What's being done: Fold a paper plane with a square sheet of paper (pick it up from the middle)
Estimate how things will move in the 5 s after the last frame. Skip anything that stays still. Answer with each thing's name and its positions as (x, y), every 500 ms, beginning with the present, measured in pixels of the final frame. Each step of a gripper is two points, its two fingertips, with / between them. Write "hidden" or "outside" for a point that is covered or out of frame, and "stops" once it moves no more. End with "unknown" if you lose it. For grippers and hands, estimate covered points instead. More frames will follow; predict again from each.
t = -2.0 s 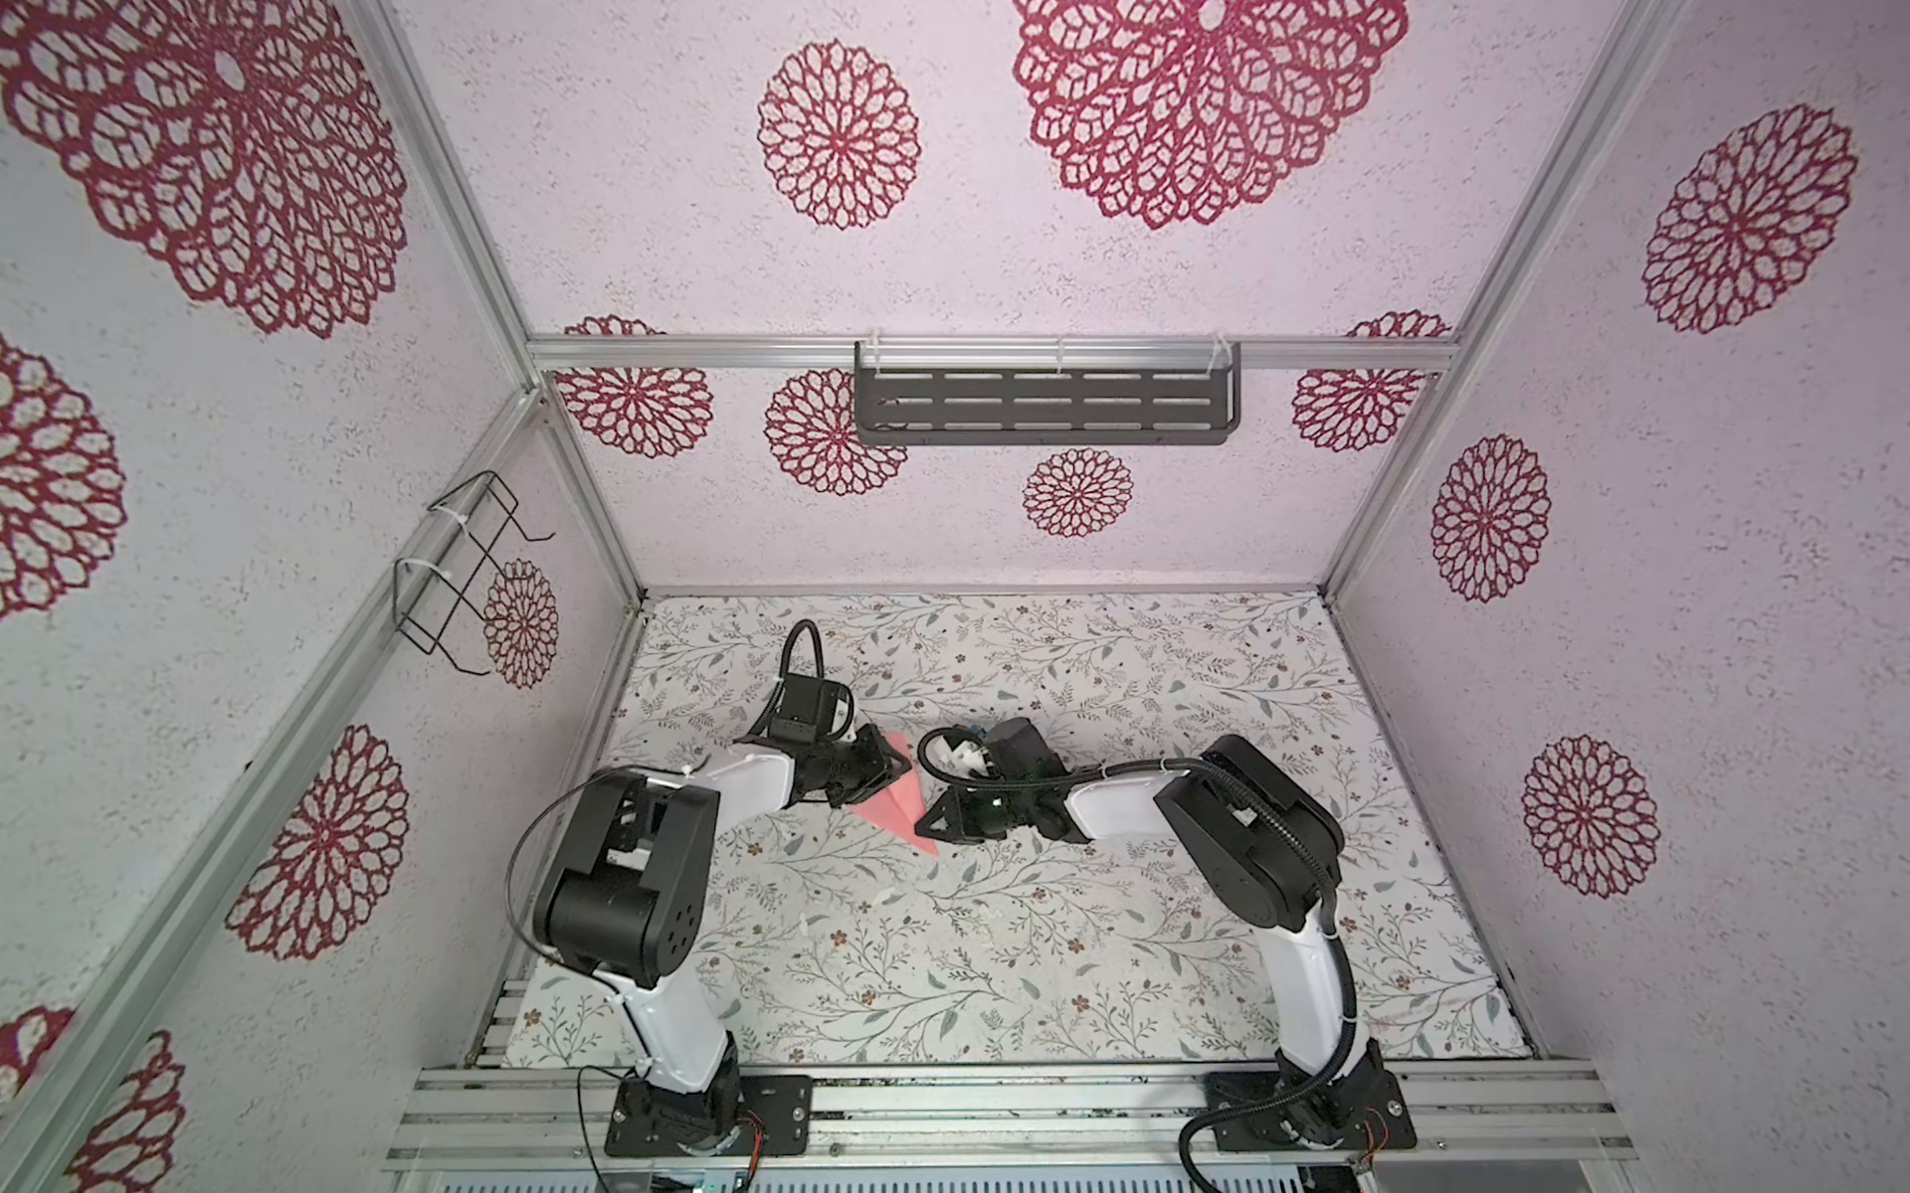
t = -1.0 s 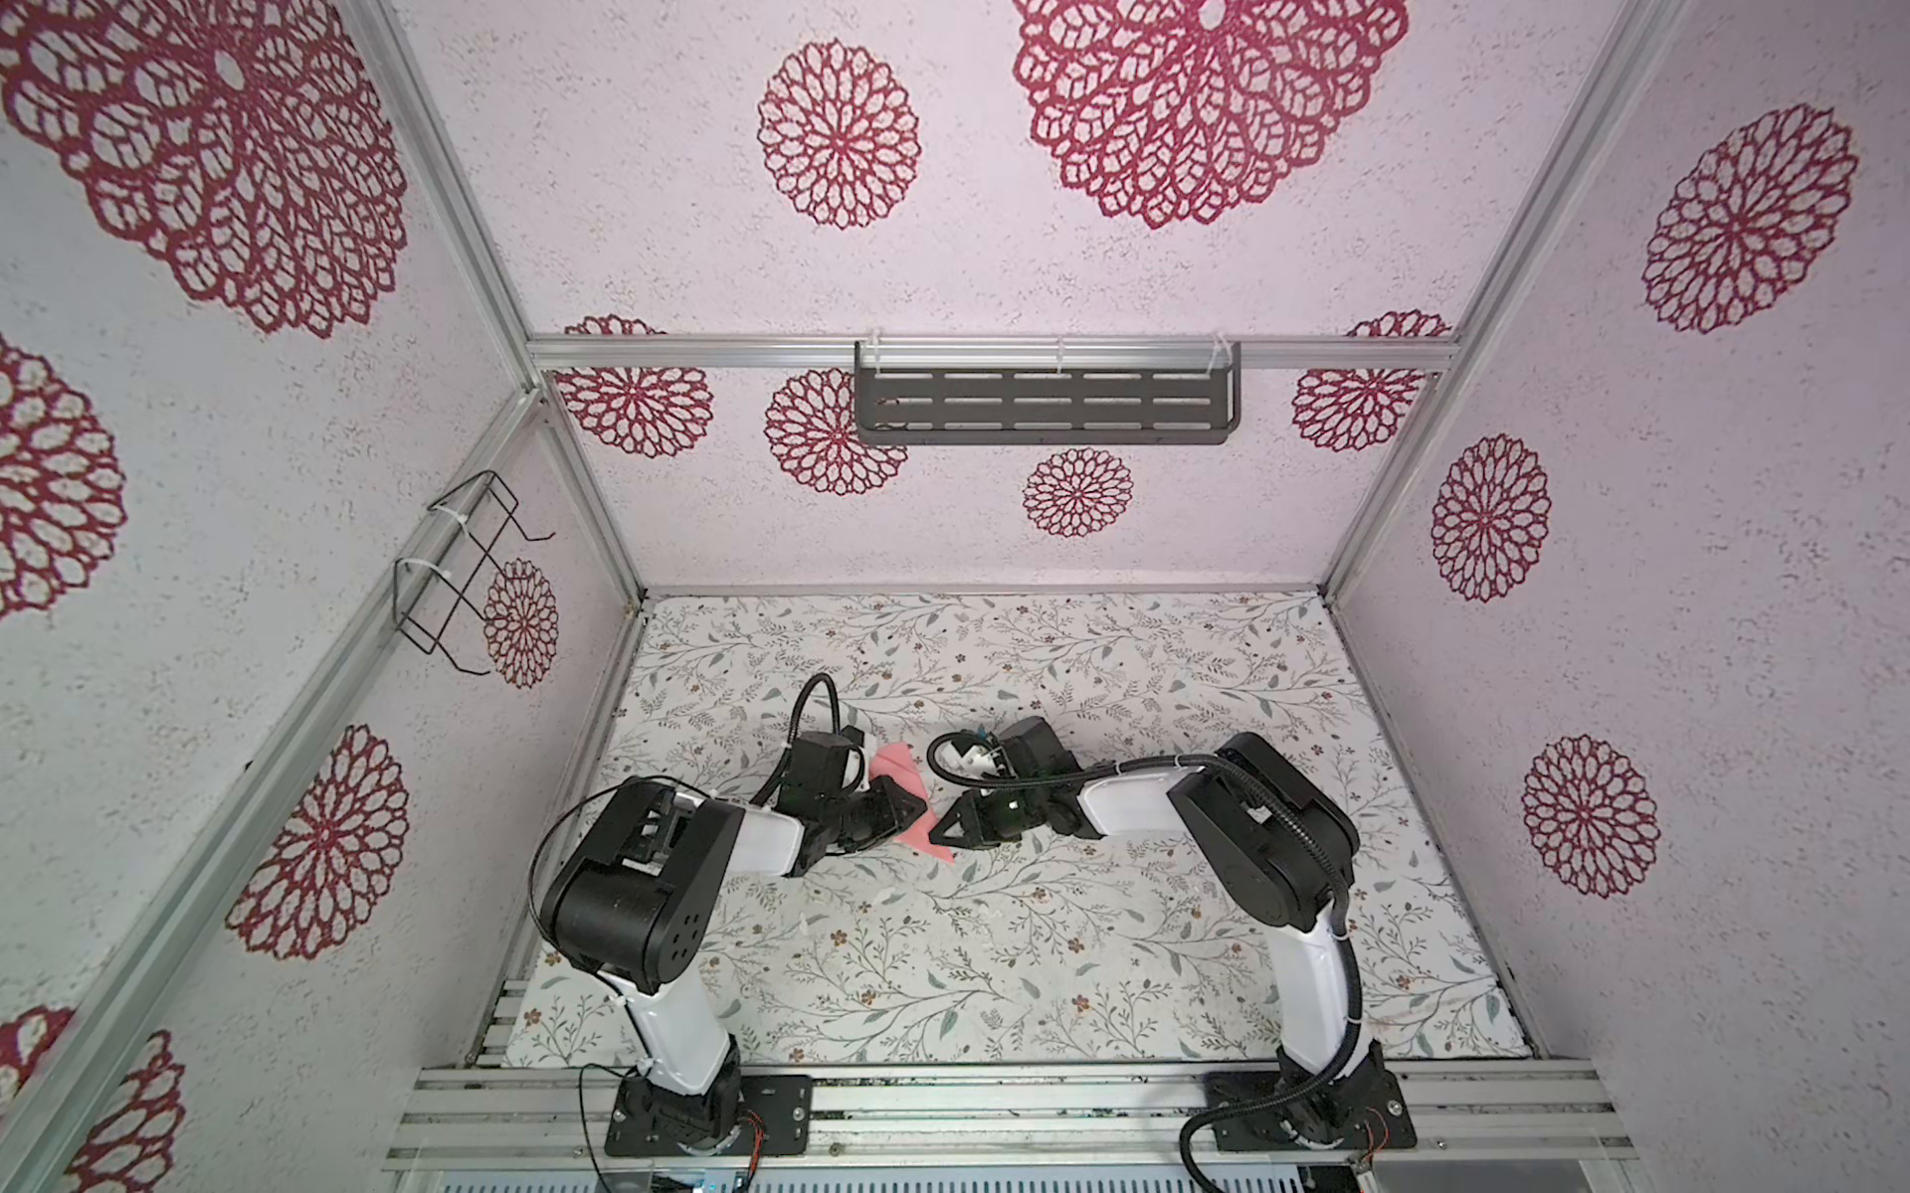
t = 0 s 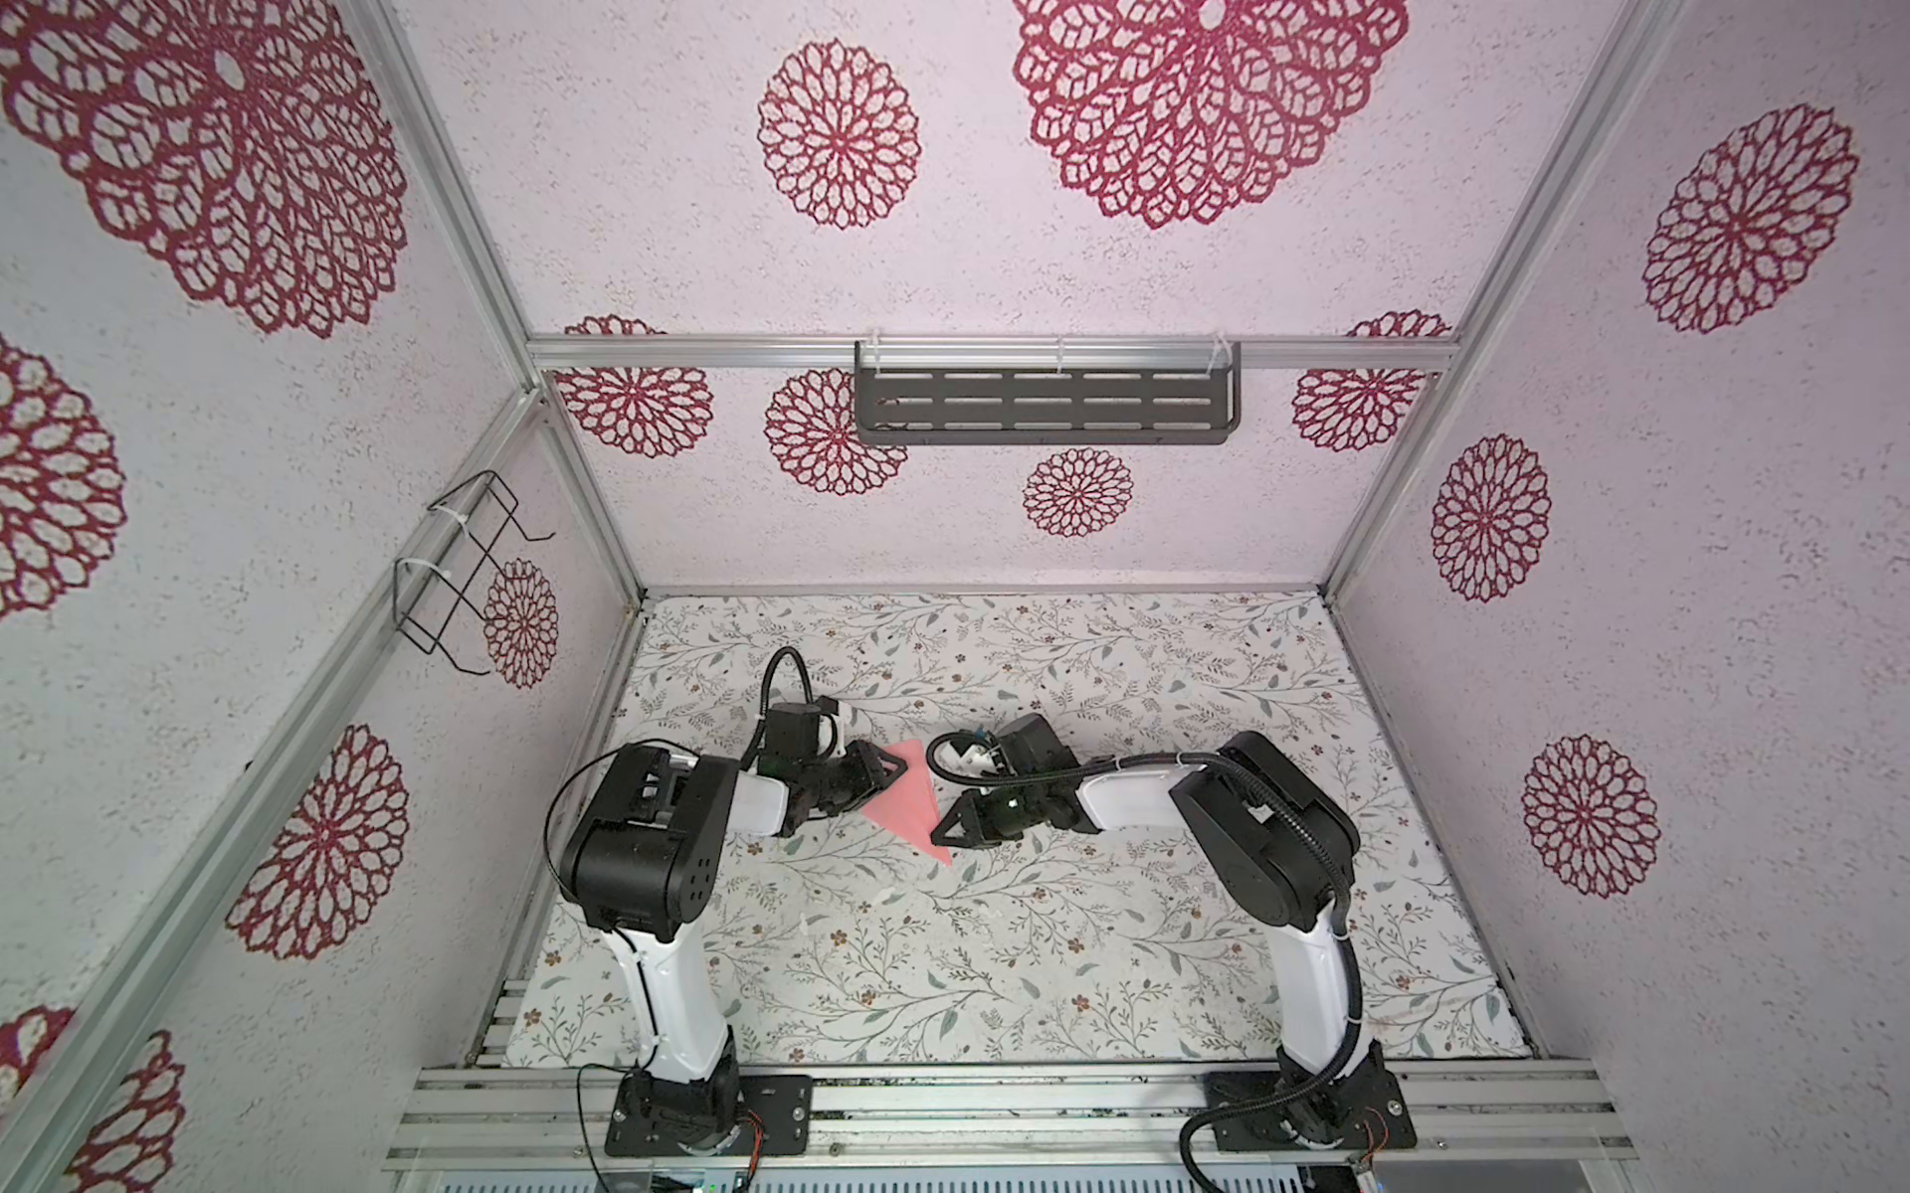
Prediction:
robot's left gripper: (890, 775)/(902, 766) (875, 760)/(889, 748) (832, 736)/(846, 720) (870, 753)/(883, 745) (898, 795)/(904, 793) (896, 786)/(904, 784) (888, 779)/(892, 778) (879, 770)/(883, 770) (861, 754)/(866, 753) (815, 732)/(831, 727) (743, 728)/(807, 695)
robot's right gripper: (936, 842)/(938, 842) (936, 842)/(939, 842) (937, 841)/(939, 841) (939, 841)/(941, 841) (939, 841)/(941, 841) (939, 842)/(942, 841) (940, 842)/(942, 842) (940, 842)/(942, 842) (940, 842)/(942, 842) (943, 825)/(951, 825) (946, 729)/(1002, 711)

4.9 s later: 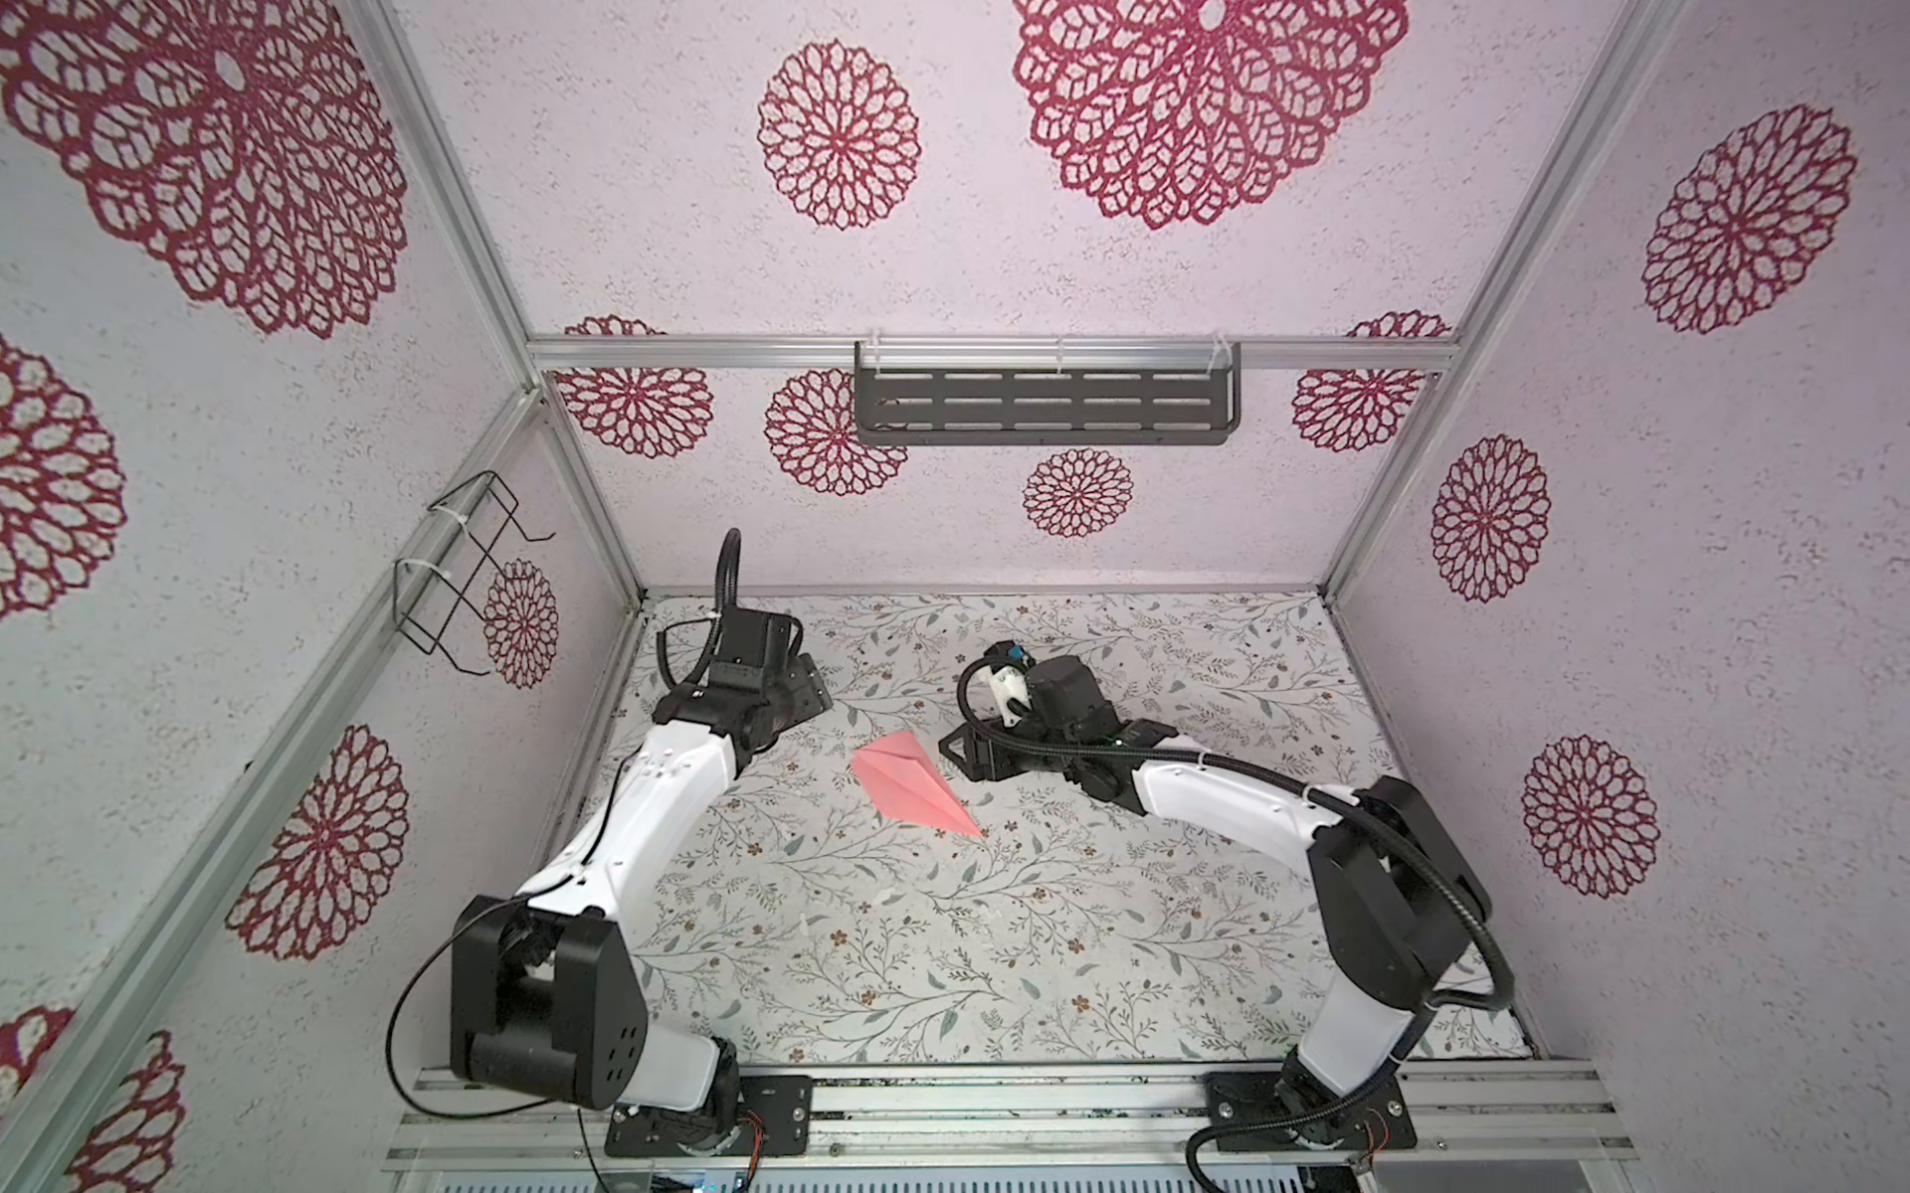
pink folded paper: (910, 784) (910, 784) (910, 785) (905, 789) (885, 762) (870, 739) (863, 733) (856, 728) (832, 733) (807, 738) (797, 741)
robot's left gripper: (757, 709)/(810, 683) (730, 761)/(798, 725) (767, 764)/(826, 727) (772, 773)/(826, 734) (803, 763)/(845, 726) (849, 750)/(880, 732) (865, 742)/(885, 732) (873, 730)/(882, 727) (875, 727)/(877, 726) (848, 724)/(851, 723) (821, 733)/(828, 733)
robot's right gripper: (942, 745)/(980, 735) (1003, 705)/(1065, 691) (920, 756)/(958, 733) (904, 773)/(910, 768) (889, 742)/(889, 742) (872, 714)/(873, 714) (864, 704)/(864, 704) (868, 702)/(868, 702) (870, 701)/(870, 701) (955, 662)/(971, 666) (1031, 698)/(1065, 701)

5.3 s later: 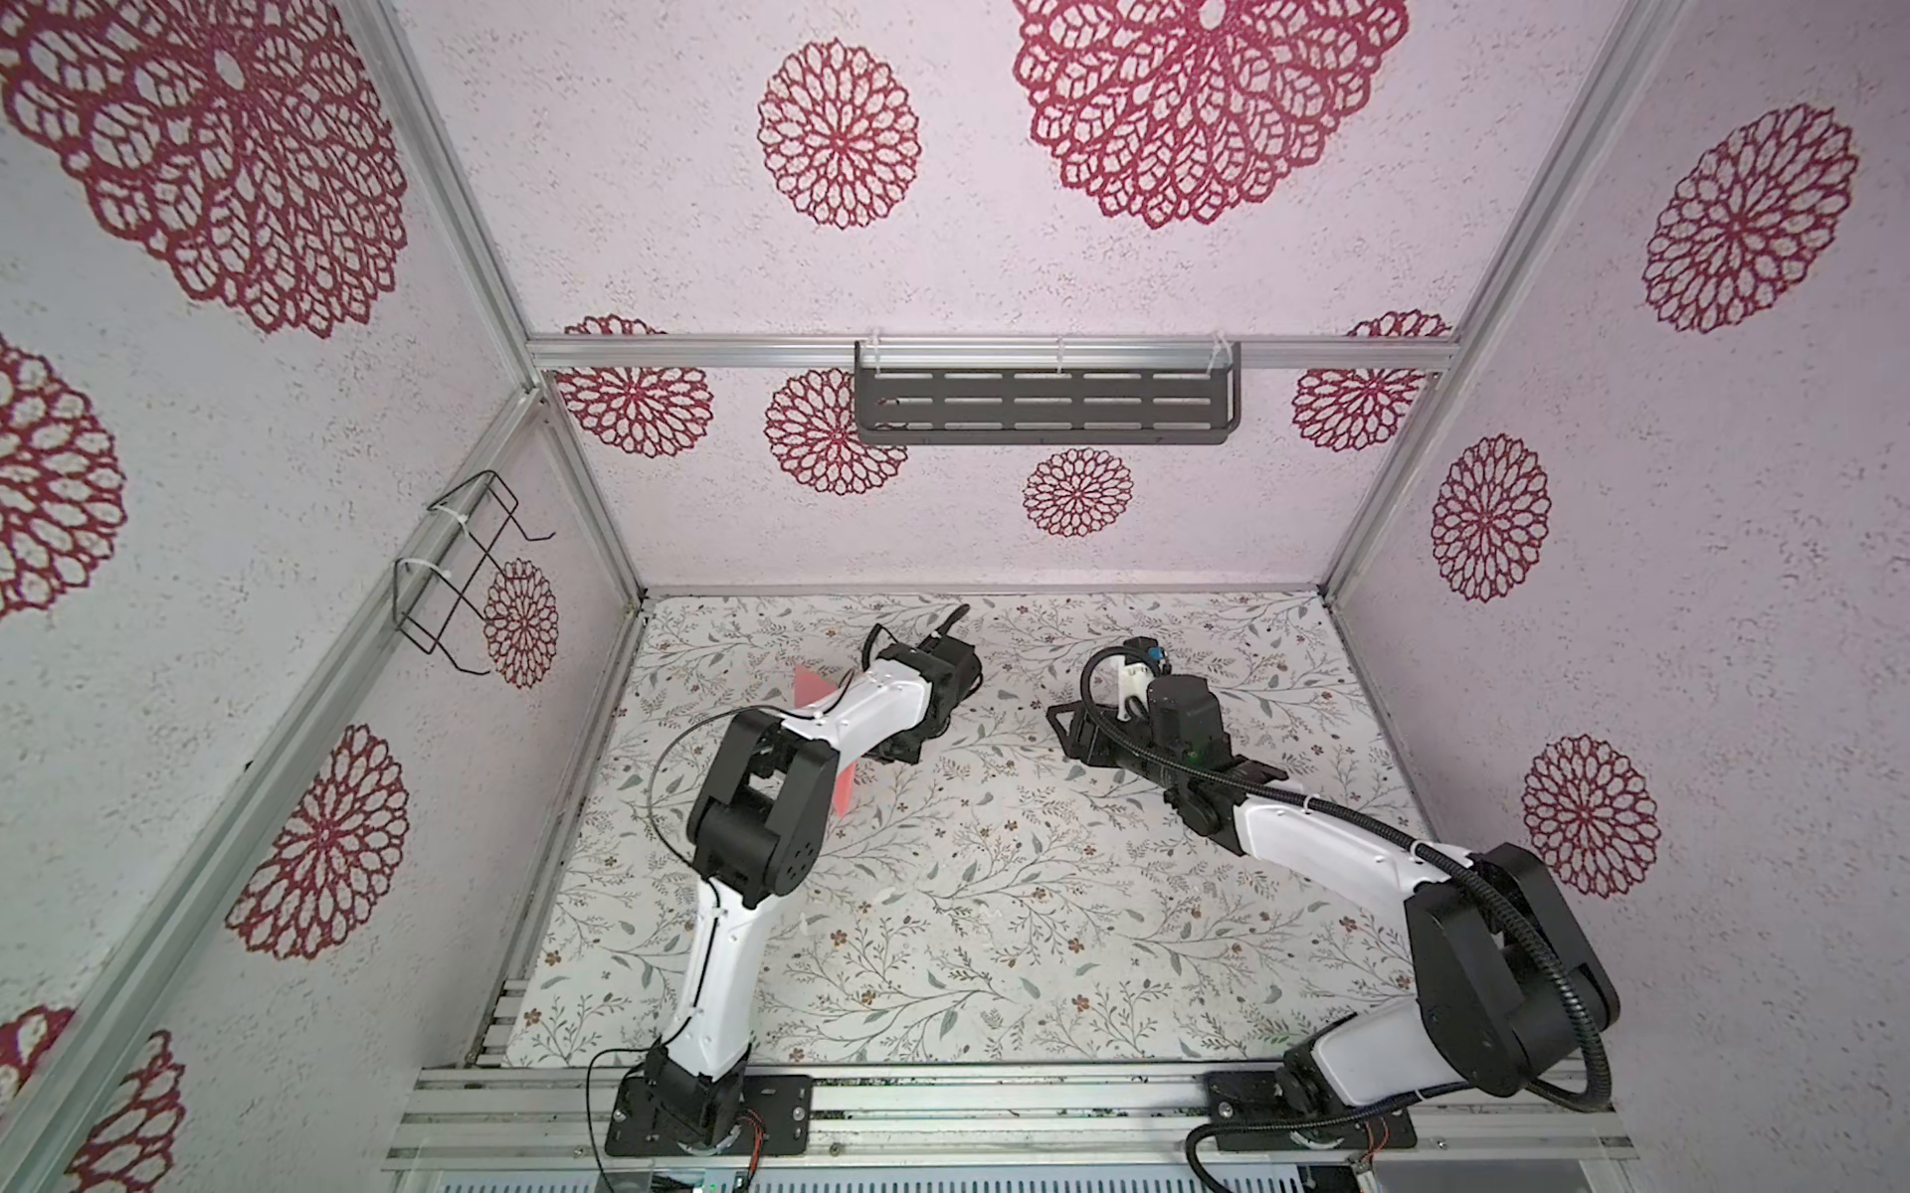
pink folded paper: (824, 737) (878, 744) (902, 747) (919, 748) (922, 751) (910, 752) (909, 752) (956, 755) (975, 759) (994, 764) (994, 764)
robot's left gripper: (851, 742)/(858, 744) (893, 757)/(906, 762) (936, 769)/(970, 772) (880, 777)/(925, 769) (877, 784)/(919, 778) (879, 782)/(894, 779) (891, 789)/(897, 787) (970, 792)/(973, 791) (985, 804)/(990, 803) (982, 801)/(992, 799) (965, 775)/(979, 772)
robot's right gripper: (1050, 712)/(1086, 716) (1055, 725)/(1092, 729) (1077, 725)/(1114, 734) (1058, 716)/(1093, 726) (1020, 718)/(1053, 726) (1006, 722)/(1039, 730) (981, 739)/(1011, 747) (1002, 746)/(1025, 755) (995, 771)/(1010, 782) stops

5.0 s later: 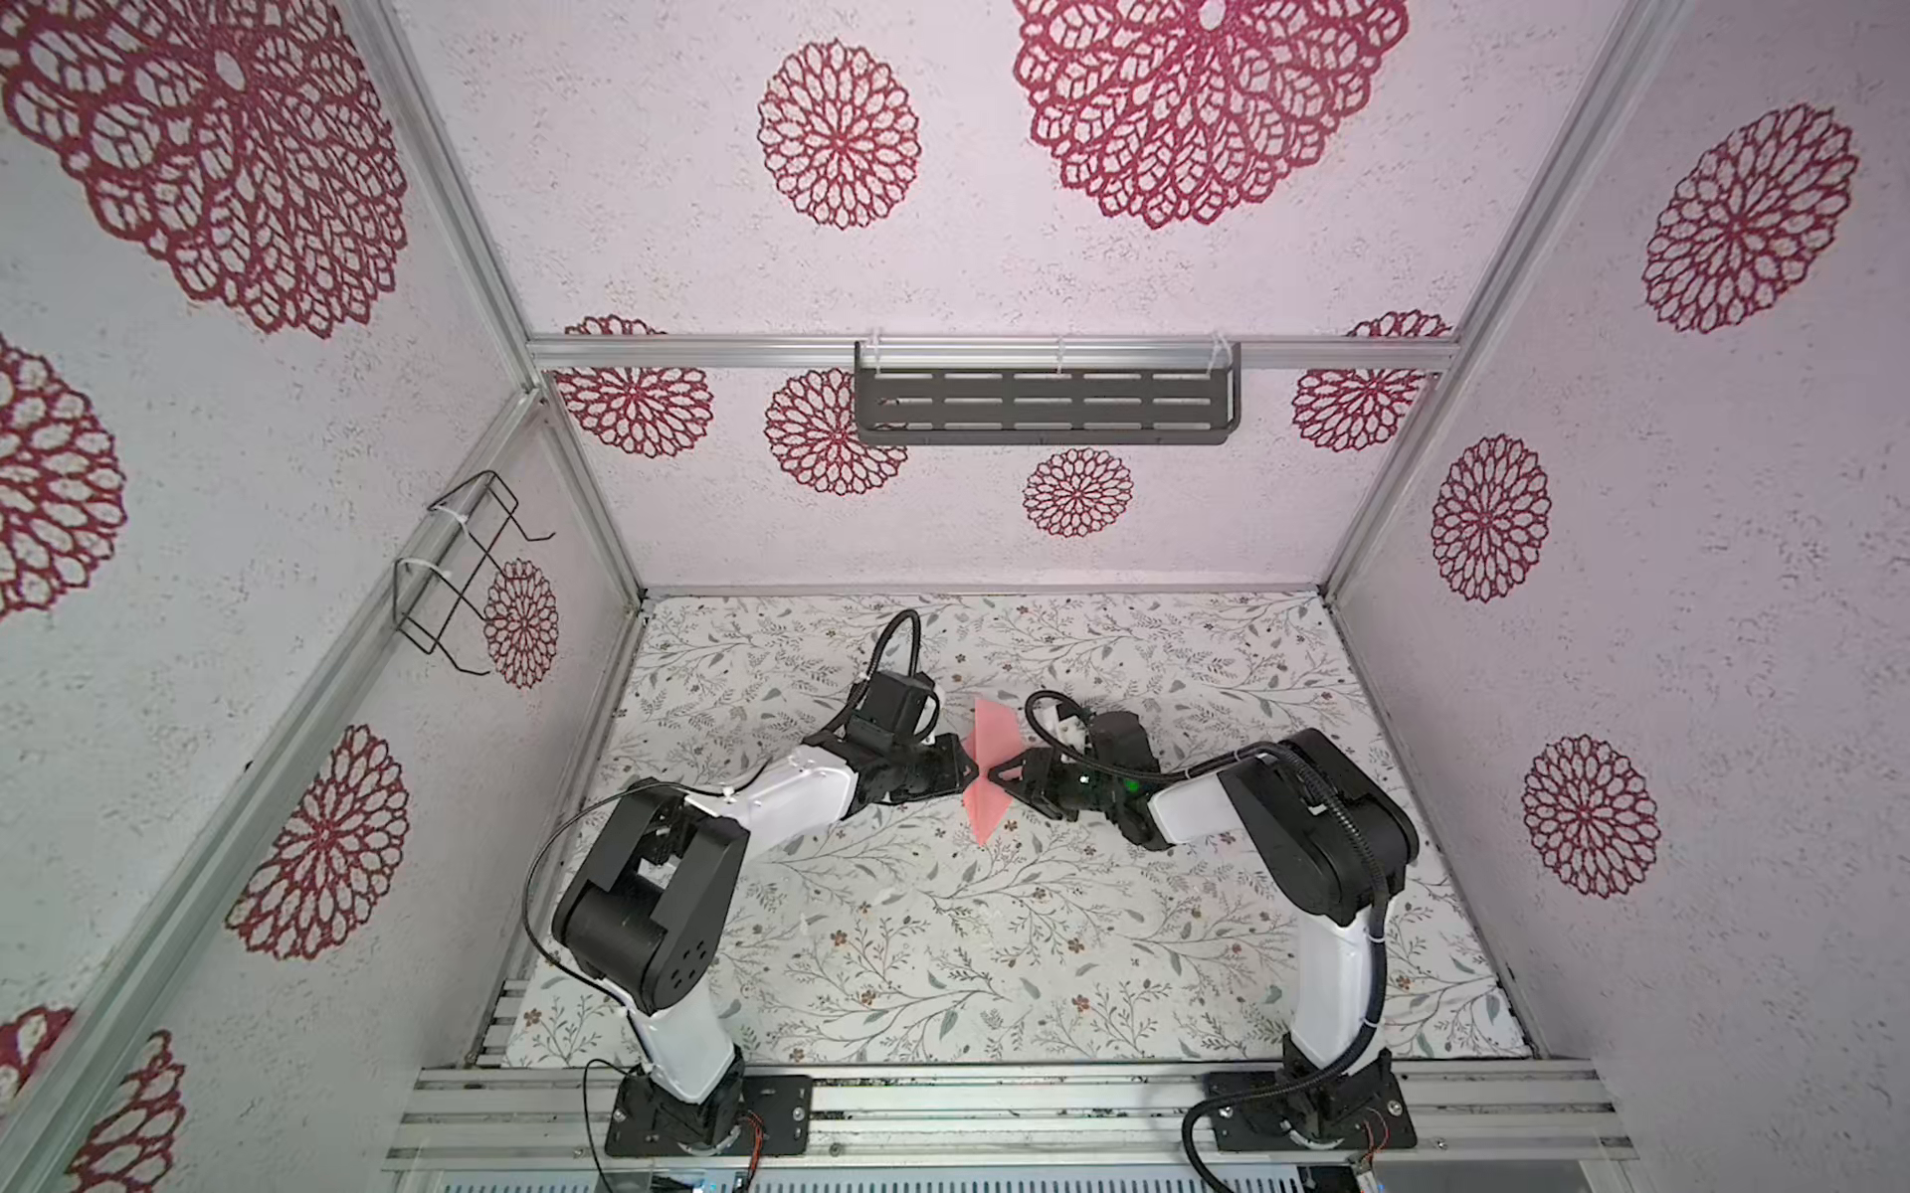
robot's left gripper: (965, 775)/(979, 772) (987, 791)/(990, 791) (972, 795)/(974, 794) (966, 797)/(967, 797) (969, 793)/(971, 793) (966, 792)/(976, 791) (963, 782)/(988, 783) (972, 805)/(1013, 823) (989, 801)/(1017, 823) stops

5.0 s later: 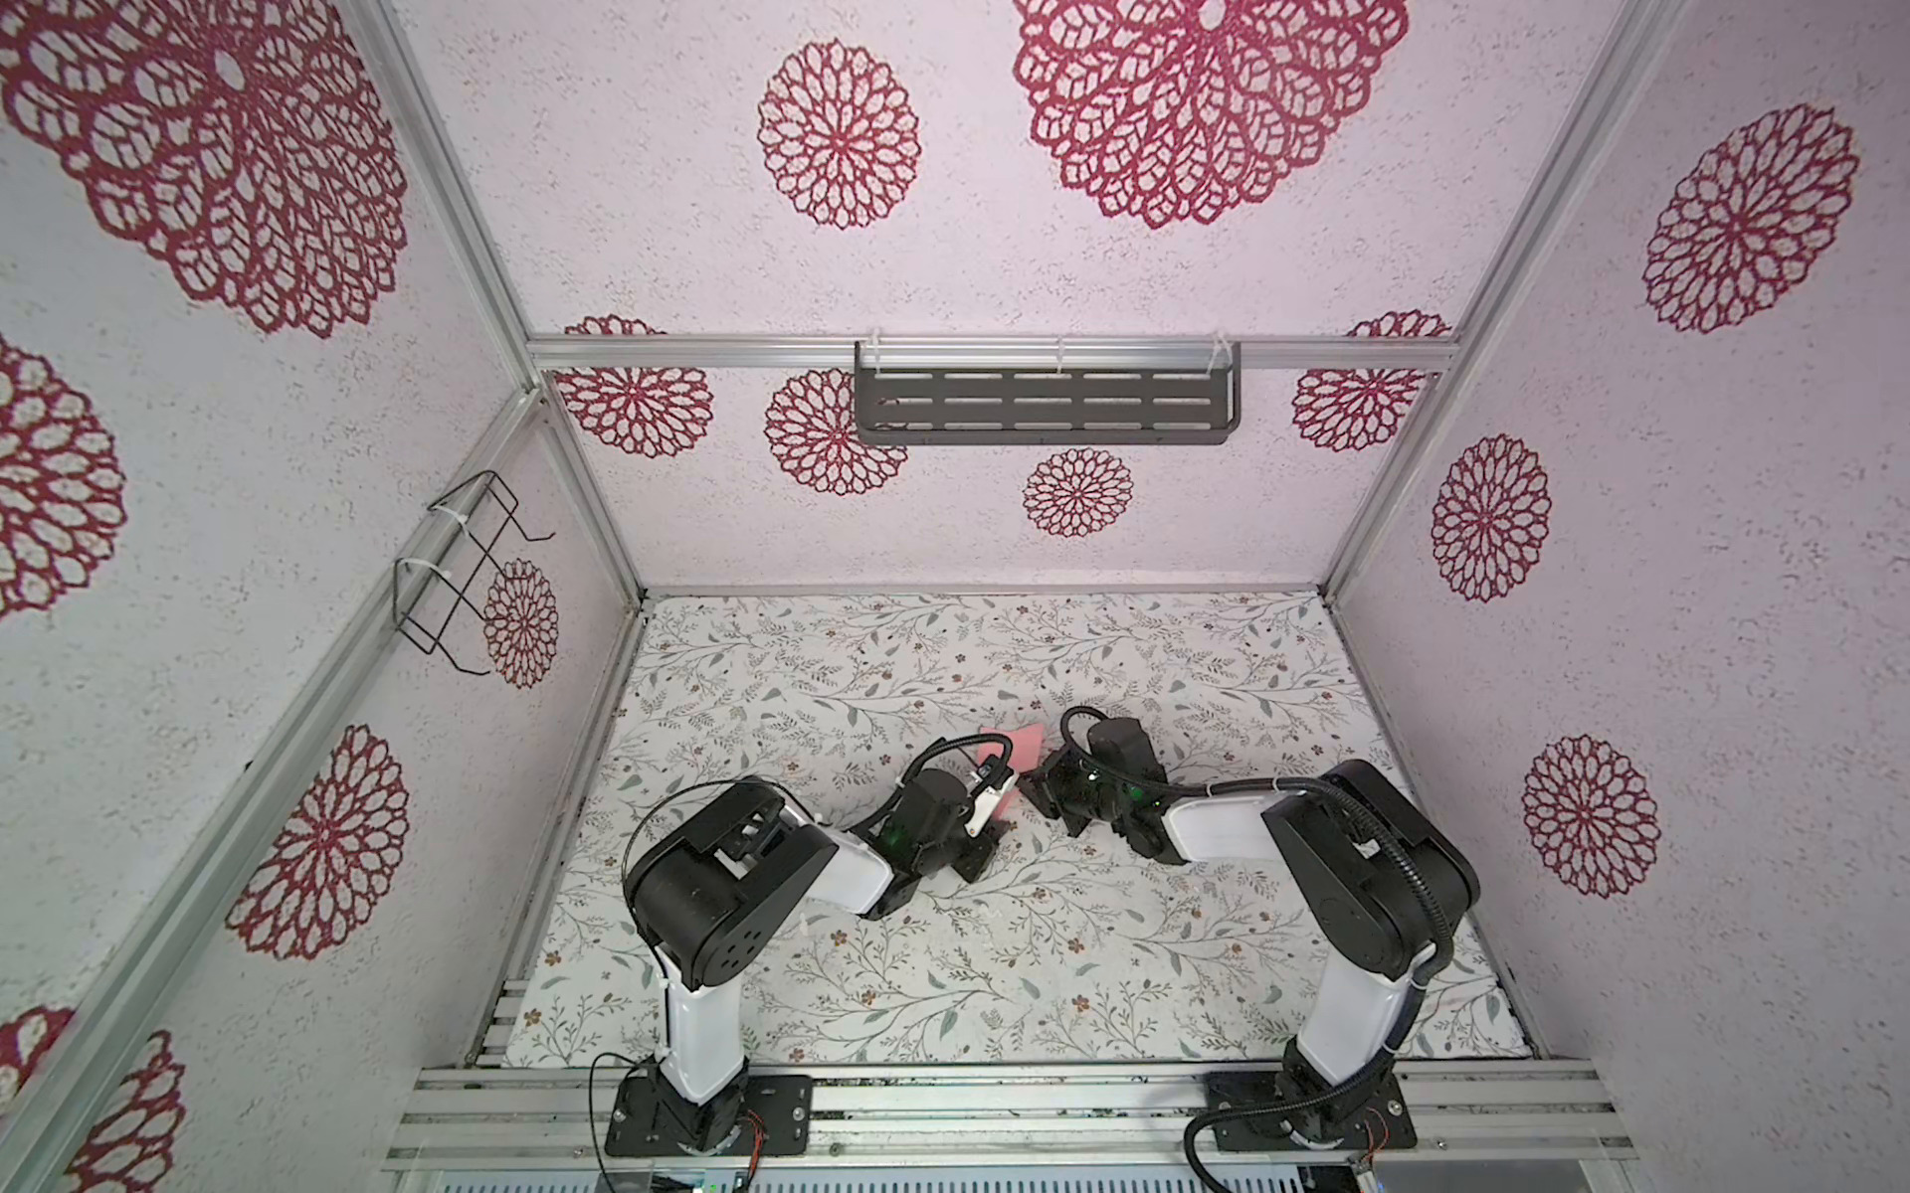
robot's right gripper: (1016, 777)/(1017, 780) (1019, 767)/(1021, 772) (1040, 755)/(1052, 779) (1075, 763)/(1097, 786) (1037, 792)/(1053, 801) (1011, 792)/(1025, 799) (1007, 781)/(1017, 788) (1017, 776)/(1025, 783) (1020, 788)/(1029, 793) stops

